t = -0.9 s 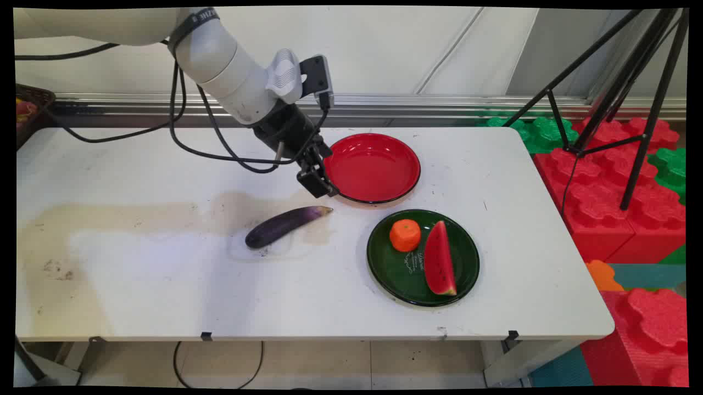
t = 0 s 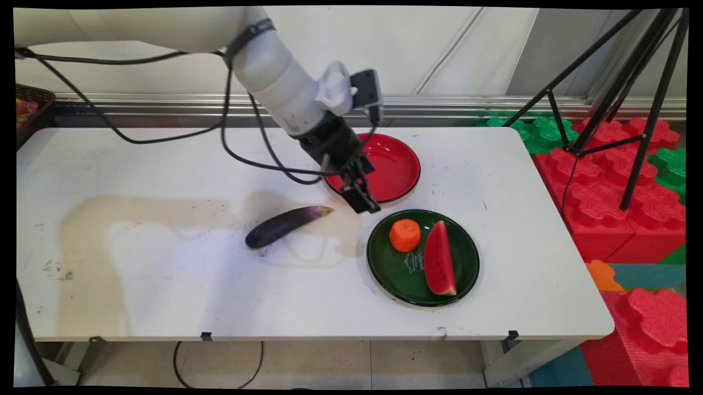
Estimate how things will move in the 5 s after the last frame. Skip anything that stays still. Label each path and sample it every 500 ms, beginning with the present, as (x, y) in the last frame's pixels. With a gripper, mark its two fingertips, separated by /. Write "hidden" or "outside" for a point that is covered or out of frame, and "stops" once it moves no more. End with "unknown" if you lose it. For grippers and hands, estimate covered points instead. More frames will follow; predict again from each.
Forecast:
orange tangerine: (405, 235) (405, 235) (405, 235) (405, 235) (405, 235) (402, 230) (386, 207) (369, 184) (345, 174) (315, 174) (289, 174)
black robot gripper: (362, 211)/(377, 207) (382, 227)/(389, 216) (400, 242)/(400, 224) (404, 250)/(402, 226) (411, 254)/(404, 225) (408, 246)/(400, 221) (391, 223)/(384, 199) (374, 200)/(368, 177) (349, 189)/(344, 167) (319, 188)/(314, 166) (292, 187)/(288, 166)

